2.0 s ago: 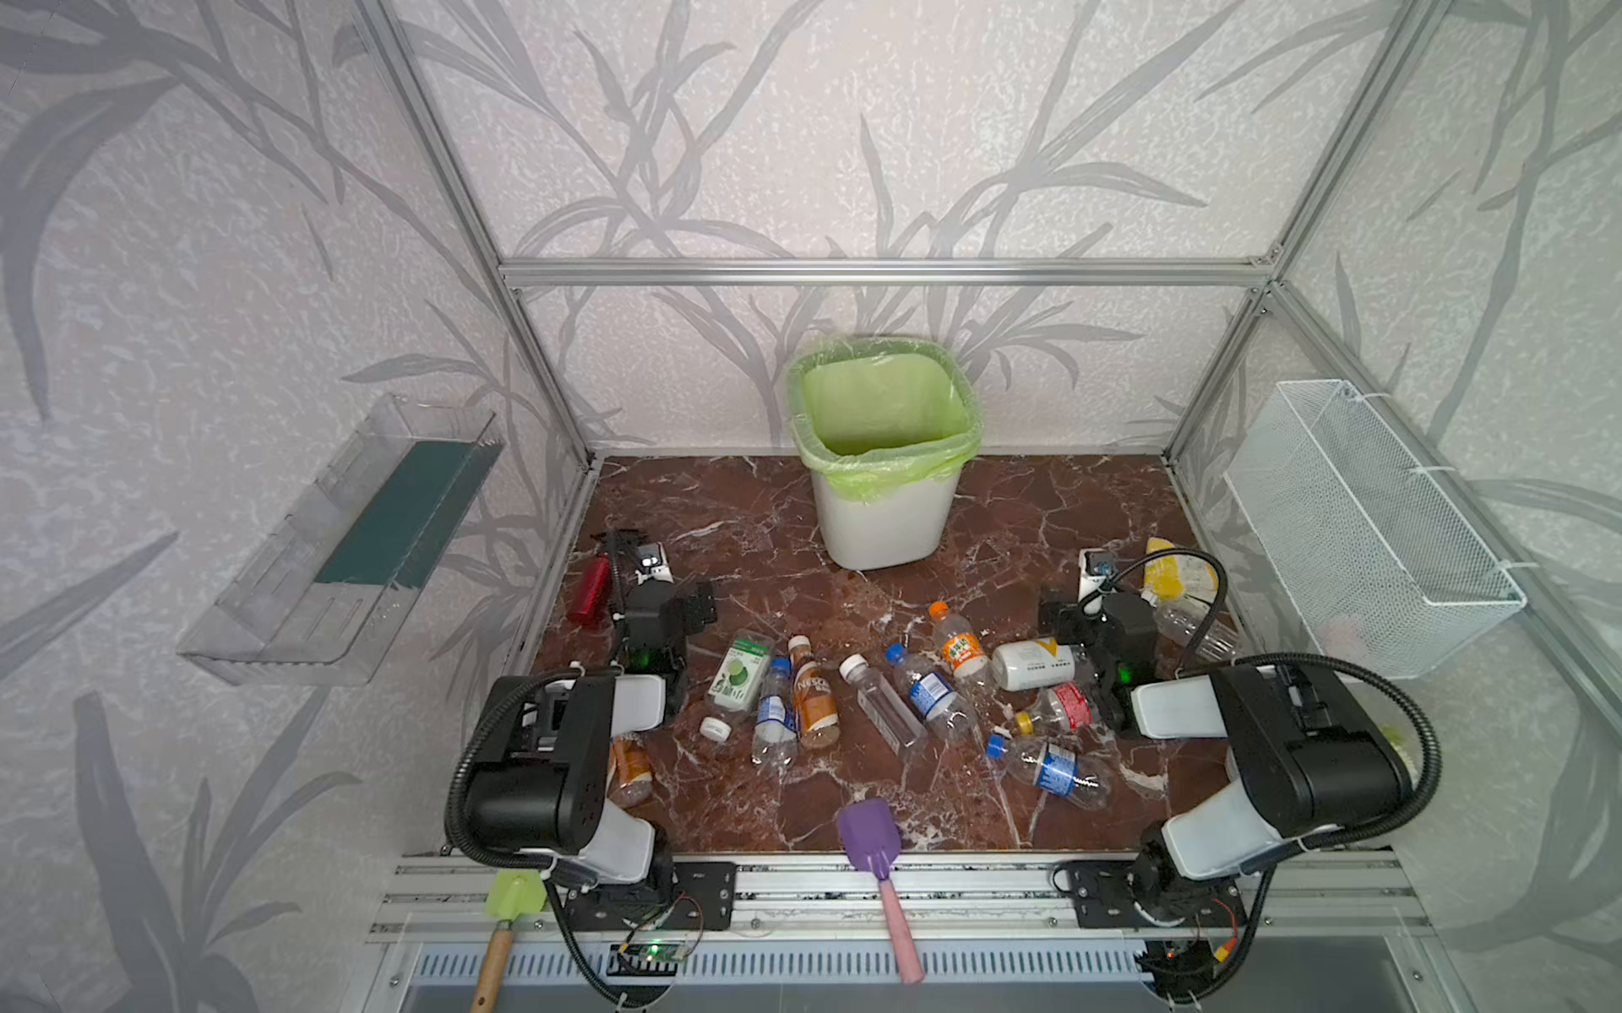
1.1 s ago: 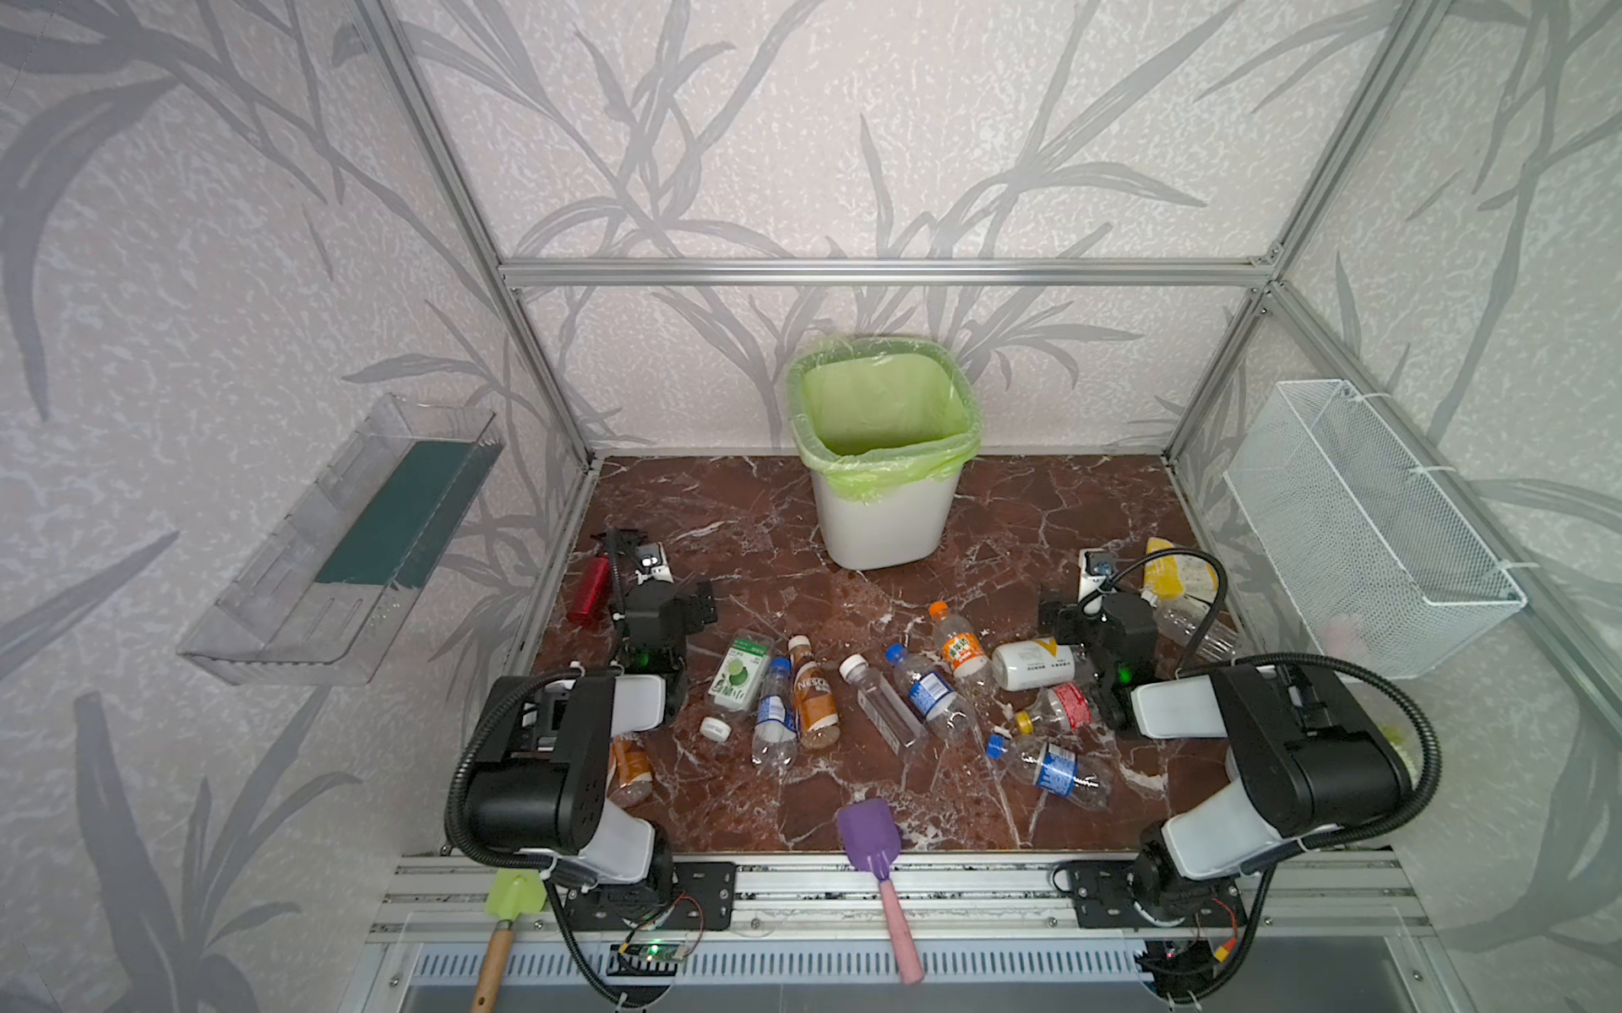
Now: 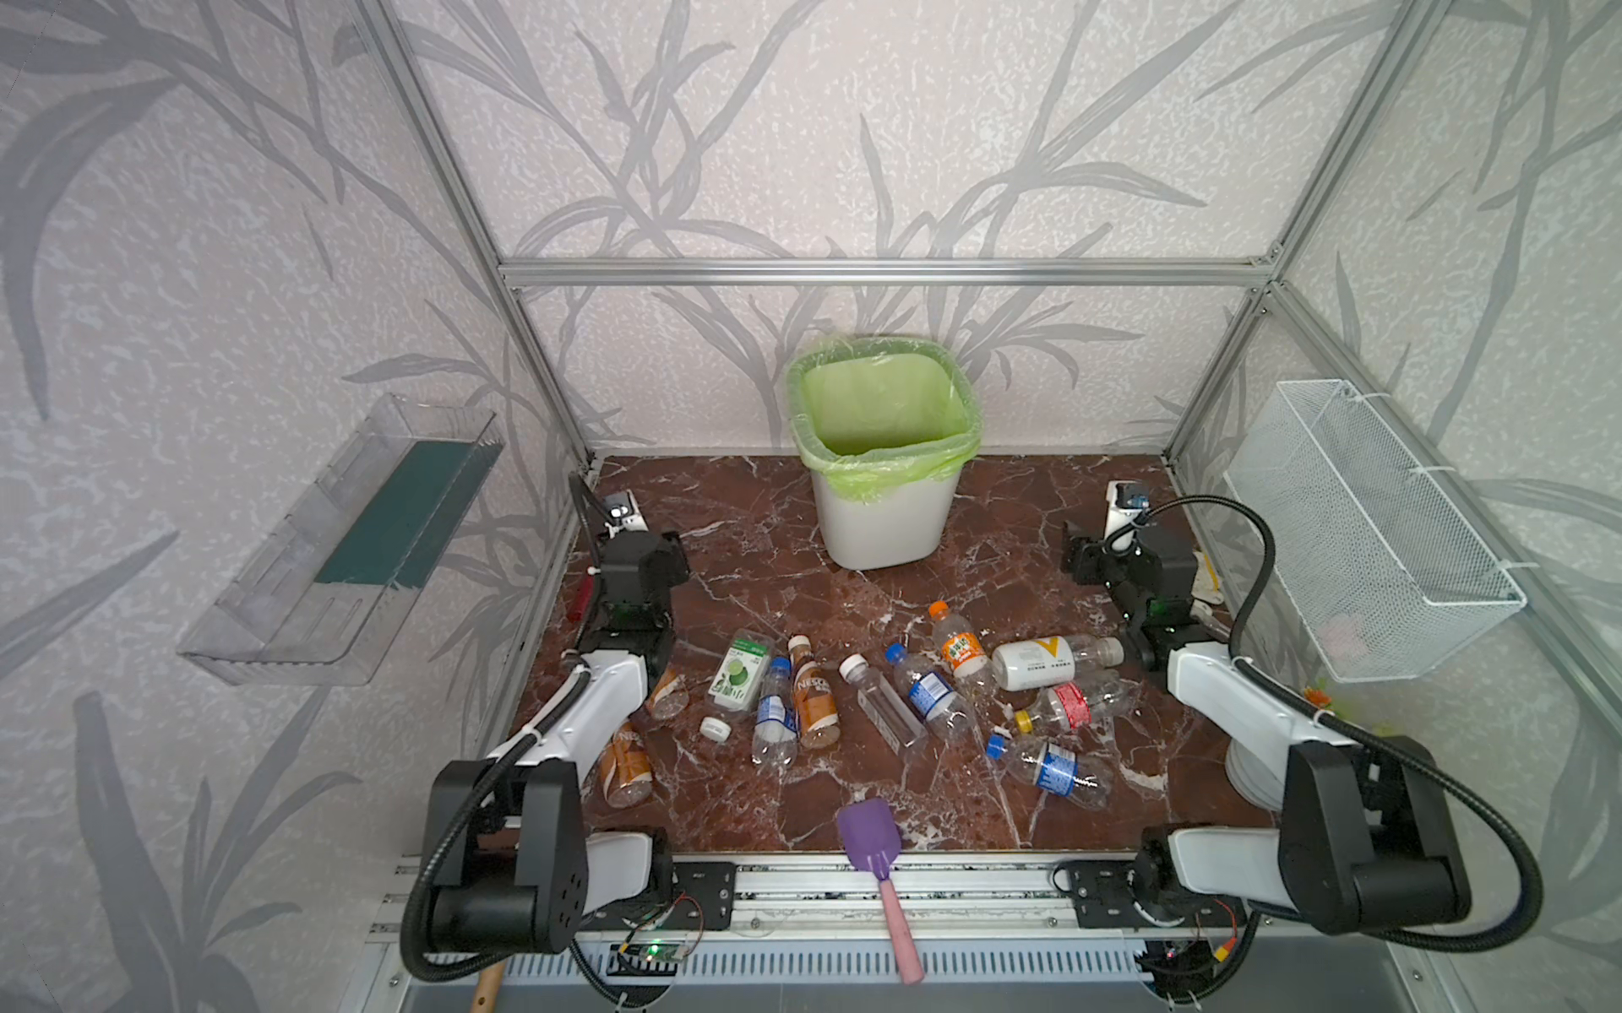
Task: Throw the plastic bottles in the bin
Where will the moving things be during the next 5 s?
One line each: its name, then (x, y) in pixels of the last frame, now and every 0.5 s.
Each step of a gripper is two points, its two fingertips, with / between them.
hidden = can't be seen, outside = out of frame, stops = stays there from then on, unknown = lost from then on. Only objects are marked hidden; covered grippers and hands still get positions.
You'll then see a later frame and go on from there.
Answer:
brown coffee bottle: (654, 674) (654, 674) (654, 674) hidden hidden hidden (623, 613) (636, 504) (822, 352) (869, 443) hidden
robot's left gripper: (620, 542)/(664, 530) (608, 581)/(654, 553) (631, 700)/(673, 667) (643, 708)/(681, 680) (641, 707)/(678, 678) (644, 702)/(674, 678) (636, 653)/(667, 630) (642, 549)/(681, 542) (779, 314)/(843, 323) (661, 444)/(737, 439) (656, 644)/(716, 614)
robot's right gripper: (1063, 525)/(1115, 524) (958, 567)/(1003, 553) (949, 563)/(995, 554) (958, 569)/(1004, 564) (957, 572)/(1002, 567) (956, 574)/(1001, 569) (959, 578)/(1005, 574) (970, 603)/(1017, 599) (973, 587)/(1020, 585) (971, 592)/(1018, 587) (931, 614)/(976, 594)

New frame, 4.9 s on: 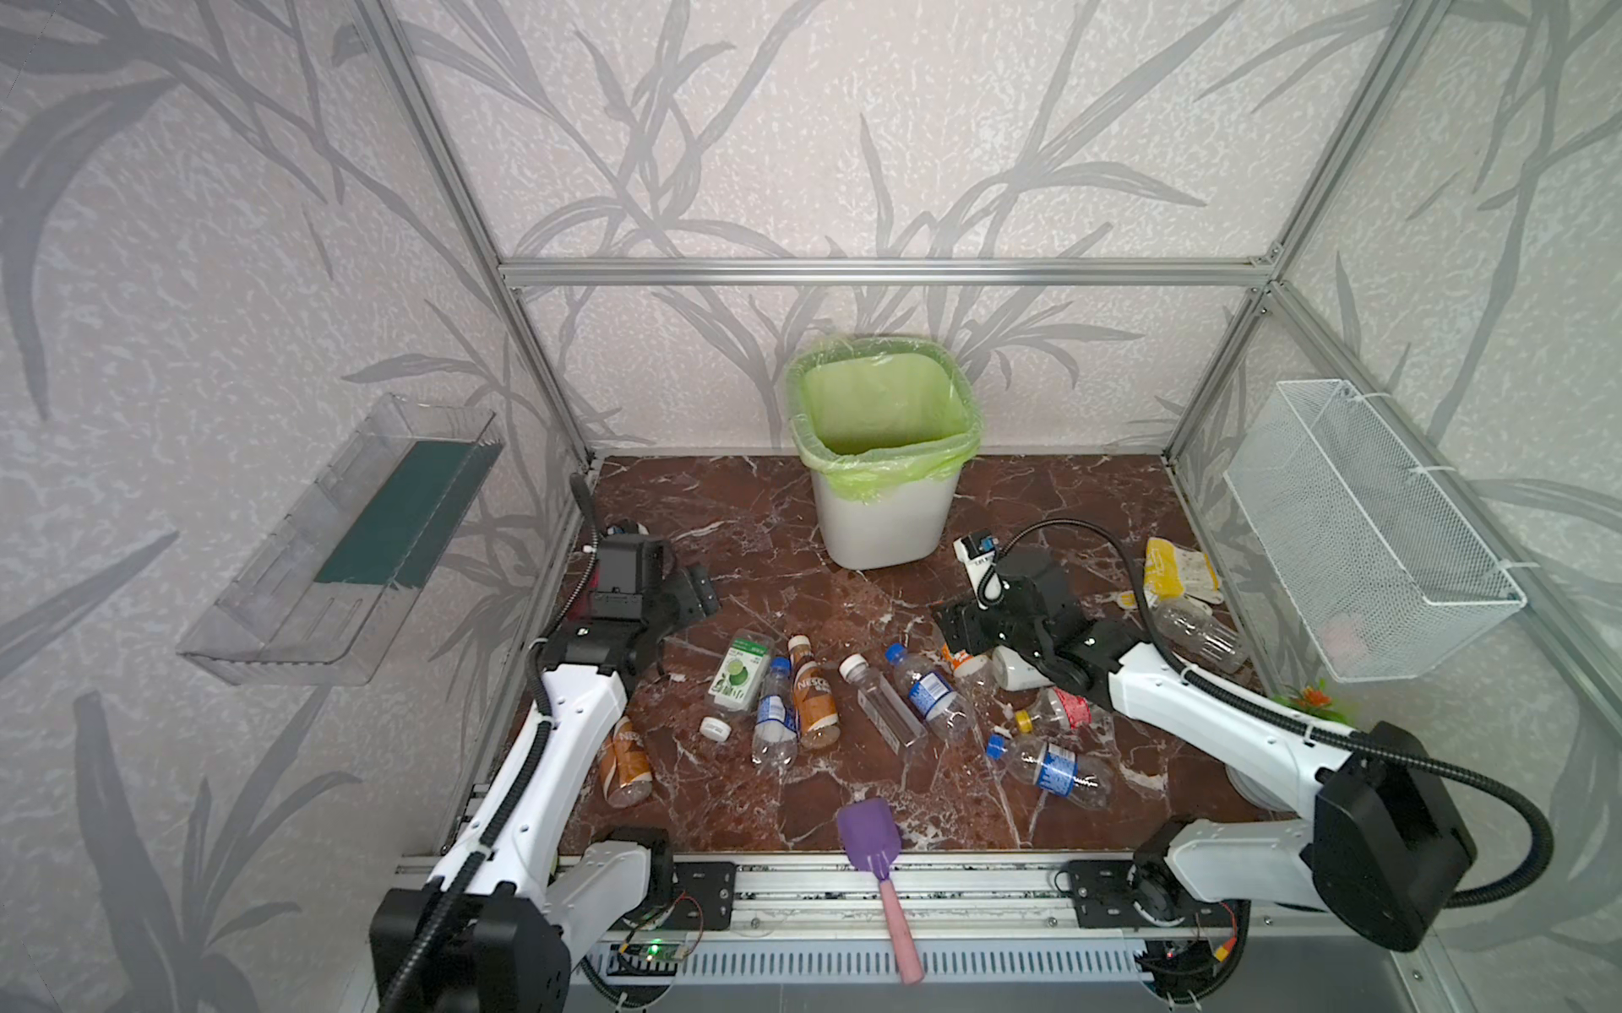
blue-label water bottle: (930, 691) (930, 691) (930, 691) (930, 691) (931, 688) (933, 658) (1023, 578) (965, 317) hidden hidden hidden
robot's left gripper: (649, 603)/(706, 578) (678, 675)/(733, 641) (669, 632)/(726, 604) (668, 634)/(724, 605) (668, 634)/(724, 606) (670, 633)/(725, 605) (682, 617)/(734, 592) (680, 615)/(732, 590) (683, 617)/(735, 592) (704, 671)/(760, 648) (701, 697)/(760, 677)
robot's right gripper: (935, 608)/(980, 589) (925, 628)/(968, 606) (906, 683)/(936, 658) (912, 702)/(941, 676) (910, 699)/(937, 677) (913, 668)/(938, 649) (995, 581)/(1032, 561) (929, 306)/(1006, 283) (986, 436)/(1054, 417) (986, 557)/(1046, 547) (980, 554)/(1039, 543)

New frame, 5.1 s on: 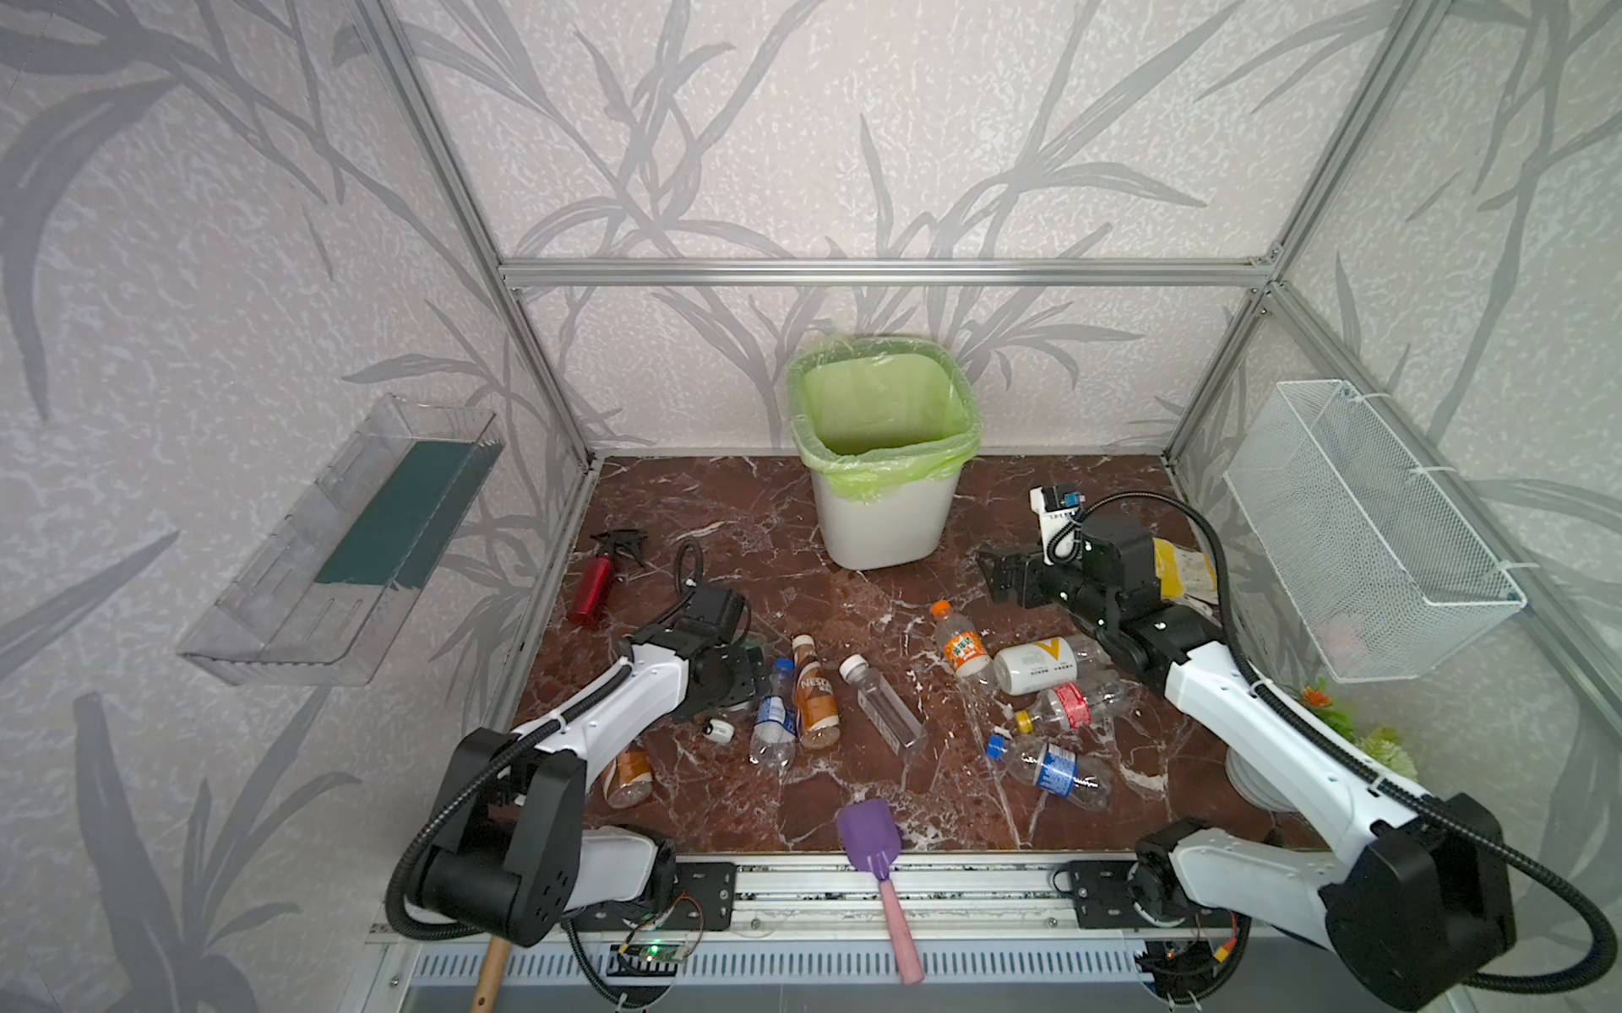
green-label bottle: (735, 686) (732, 686) (727, 674) (702, 636) (654, 565) (710, 420) hidden hidden hidden hidden hidden
robot's left gripper: (700, 703)/(758, 684) (698, 701)/(752, 686) (699, 687)/(743, 674) (675, 642)/(722, 626) (647, 583)/(697, 572) (731, 362)/(784, 361) (726, 426)/(797, 426) (656, 576)/(720, 557) (677, 603)/(733, 579) stops
robot's right gripper: (979, 553)/(1037, 542) (977, 553)/(1033, 543) (976, 565)/(1032, 556) (975, 566)/(1030, 559) (979, 601)/(1032, 596) (980, 599)/(1031, 595) (974, 604)/(1025, 600) (922, 630)/(971, 602) (878, 704)/(919, 663) (863, 716)/(899, 677) (875, 717)/(904, 686)

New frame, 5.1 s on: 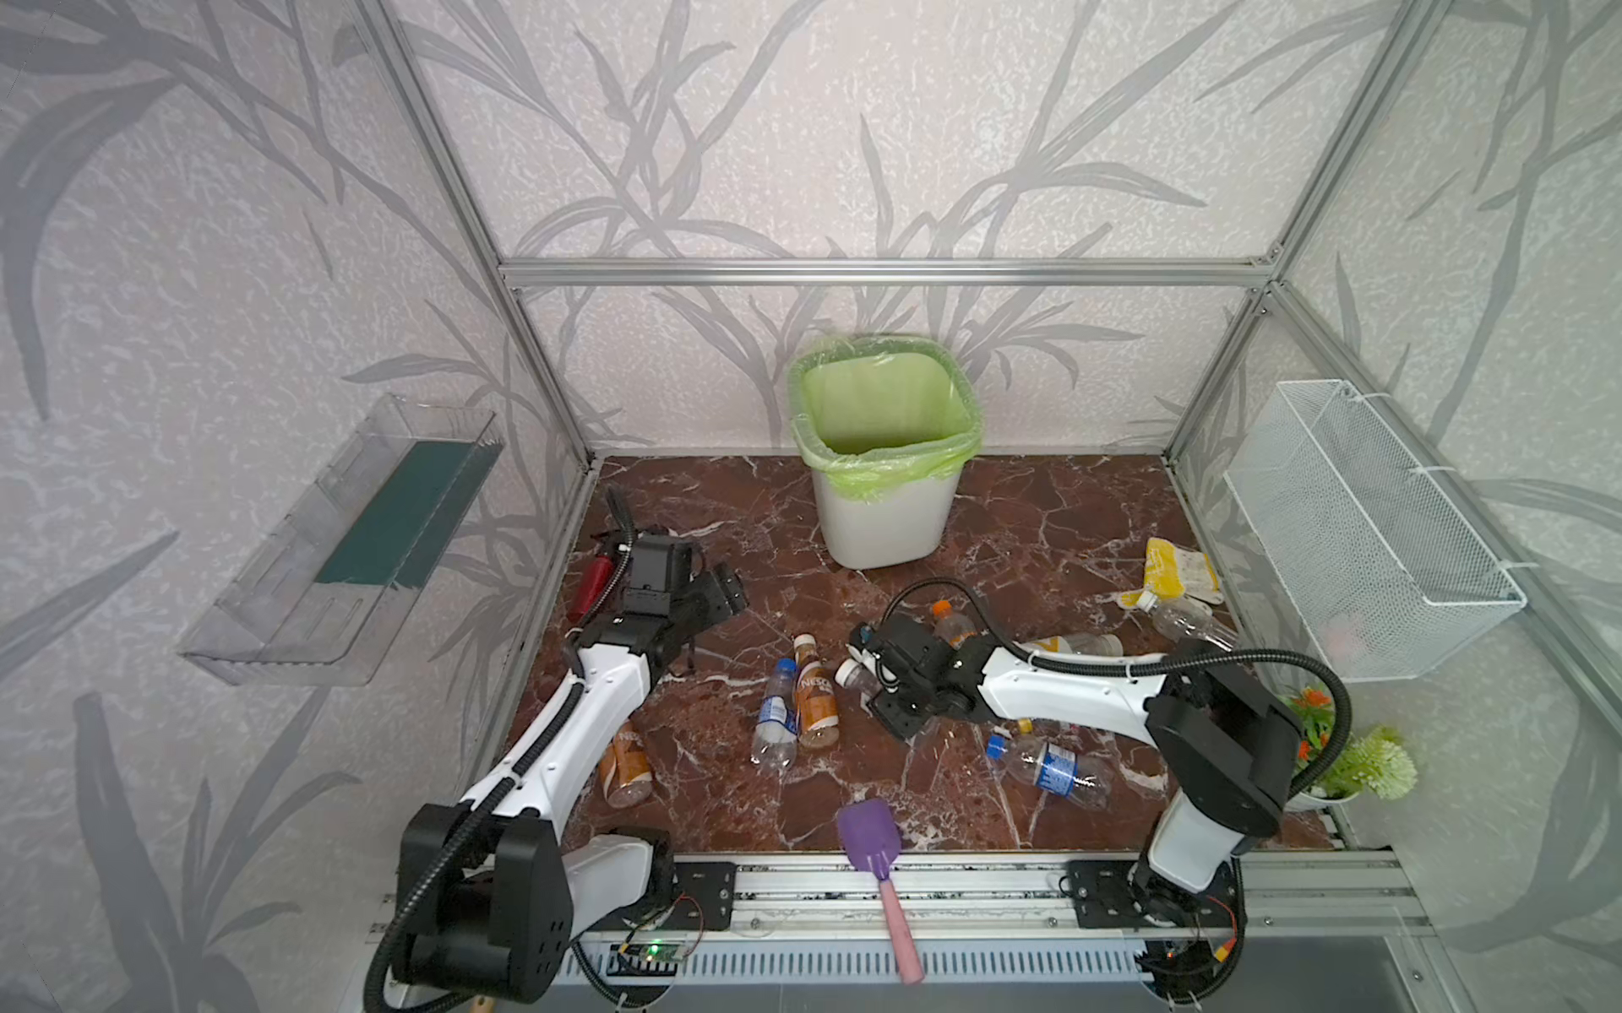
clear white-capped bottle: (887, 702) (895, 687) (921, 638) (999, 588) (1036, 523) (947, 324) (861, 447) hidden hidden hidden hidden
robot's left gripper: (688, 607)/(737, 581) (691, 608)/(740, 583) (694, 609)/(741, 584) (703, 609)/(751, 586) (716, 607)/(767, 592) (714, 606)/(766, 591) (705, 608)/(763, 592) (698, 638)/(756, 624) (713, 692)/(768, 673) (726, 711)/(781, 695) (738, 715)/(789, 703)
robot's right gripper: (876, 716)/(903, 687) (883, 703)/(901, 684) (909, 651)/(931, 636) (988, 592)/(1016, 580) (1025, 546)/(1057, 535) (918, 306)/(970, 286) (954, 426)/(1016, 403) (968, 565)/(1025, 553) (961, 580)/(1017, 570) stops

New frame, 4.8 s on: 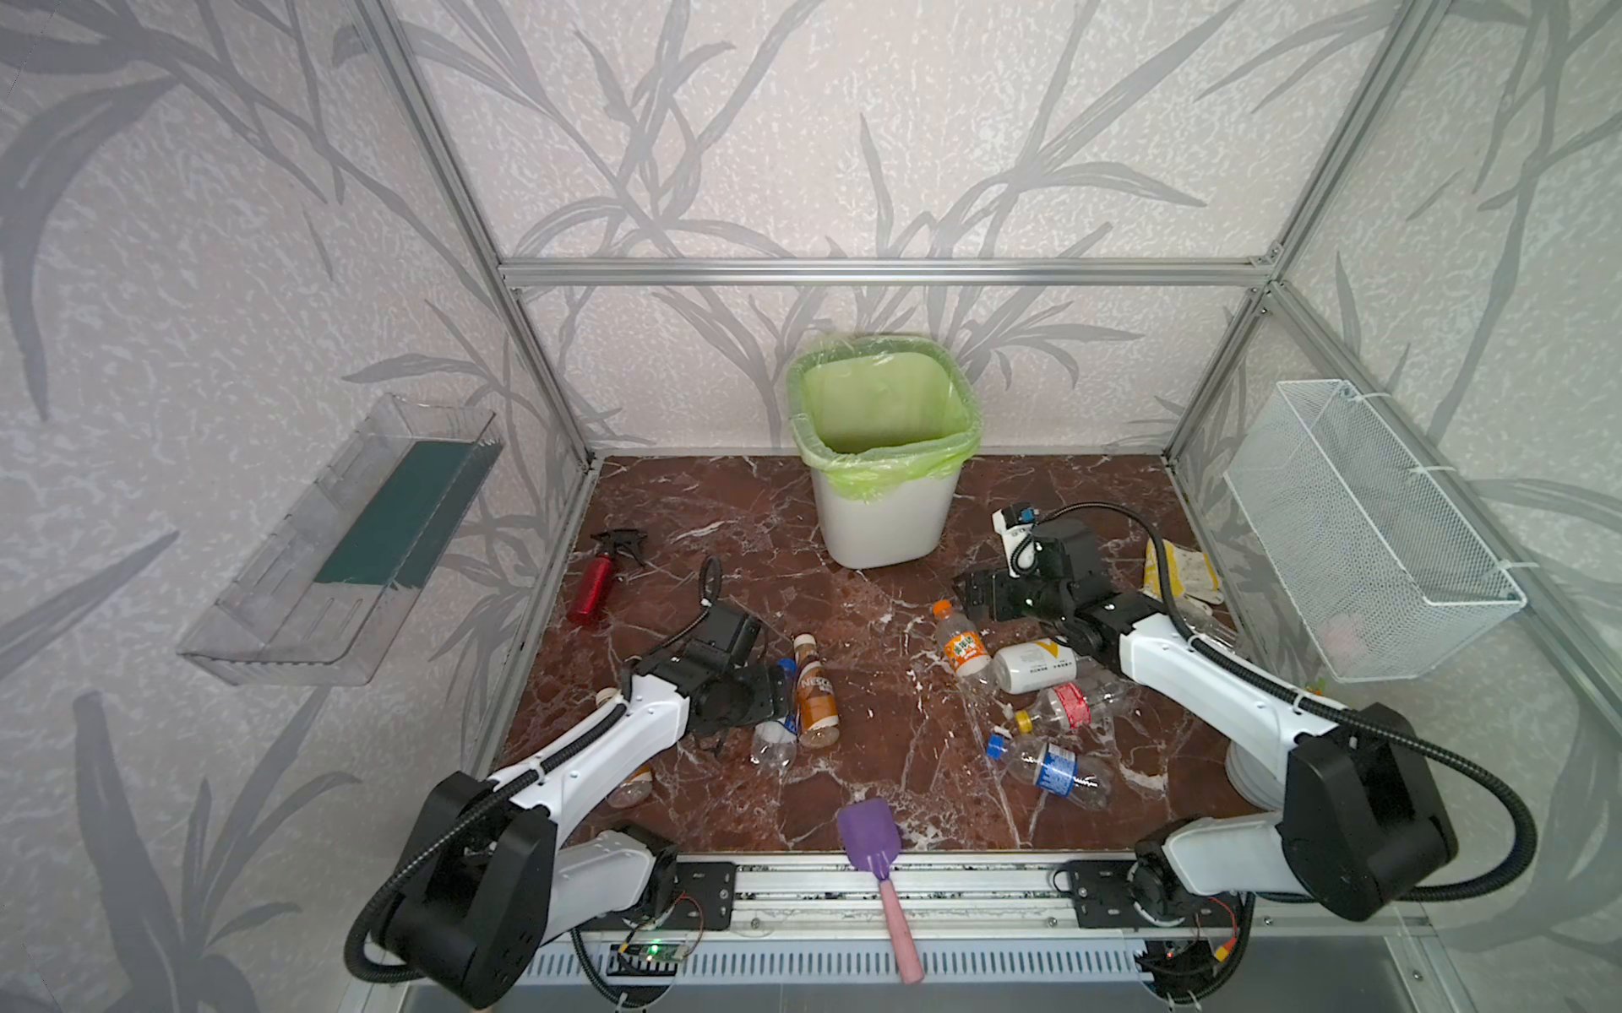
blue-label water bottle: (773, 717) (778, 717) (773, 717) (770, 717) (765, 714) (765, 712) (747, 664) (730, 608) (776, 402) (885, 430) (895, 458)
robot's left gripper: (732, 714)/(786, 700) (750, 707)/(793, 695) (754, 707)/(788, 698) (754, 704)/(779, 698) (745, 692)/(764, 688) (748, 690)/(764, 685) (730, 653)/(745, 649) (705, 584)/(721, 581) (731, 418)/(748, 419) (764, 376)/(832, 384) (664, 552)/(730, 539)
robot's right gripper: (954, 581)/(1008, 573) (954, 583)/(1007, 574) (953, 584)/(1006, 575) (954, 585)/(1007, 578) (954, 585)/(1007, 578) (954, 585)/(1007, 579) (954, 591)/(1006, 585) (955, 596)/(1008, 590) (960, 604)/(1013, 600) (958, 608)/(1010, 605) (941, 612)/(991, 596)

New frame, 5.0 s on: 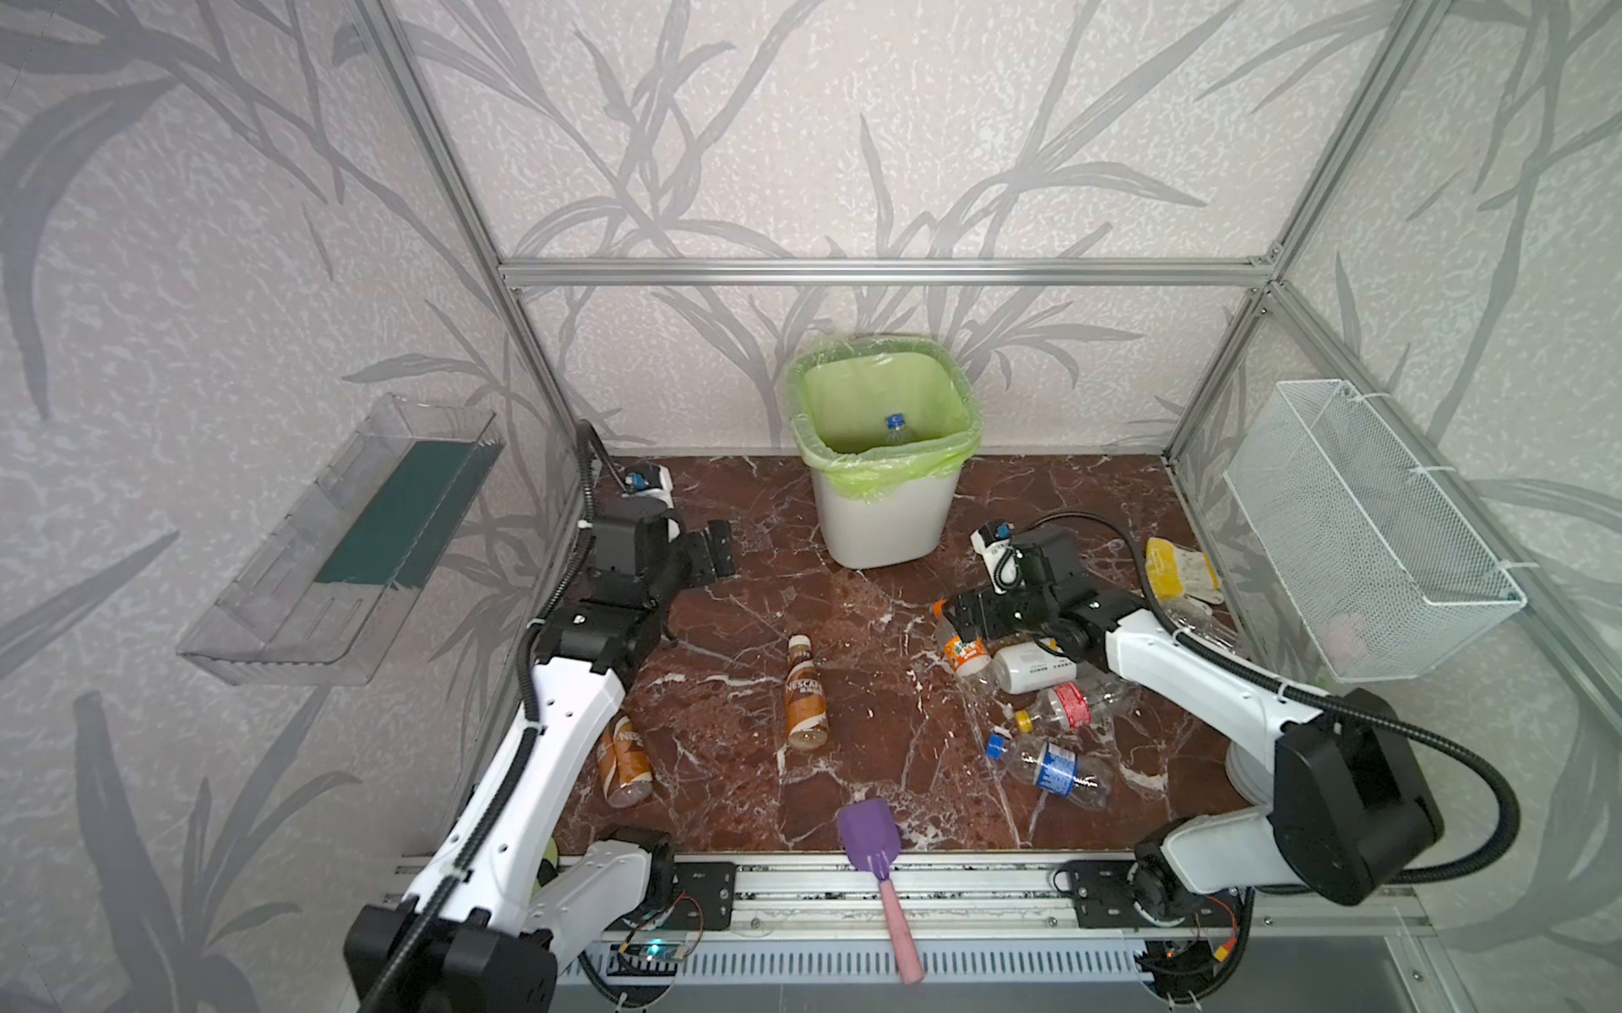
orange-label soda bottle: (963, 651) (963, 651) (963, 651) (963, 648) (1008, 624) (1055, 597) (976, 496) (851, 449) (864, 450) stops
robot's left gripper: (661, 538)/(729, 526) (688, 591)/(747, 575) (696, 592)/(753, 576) (697, 591)/(753, 575) (698, 590)/(753, 574) (699, 589)/(753, 573) (699, 588)/(752, 572) (681, 611)/(742, 590) (734, 653)/(795, 641) (768, 702)/(826, 697) (785, 707)/(832, 704)
robot's right gripper: (943, 610)/(994, 595) (932, 651)/(981, 629) (936, 653)/(979, 636) (939, 646)/(970, 634) (942, 629)/(972, 619) (1009, 590)/(1044, 577) (998, 479)/(1037, 459) (923, 420)/(990, 391) (990, 509)/(1057, 495) (1014, 571)/(1077, 571) (1012, 587)/(1072, 589)

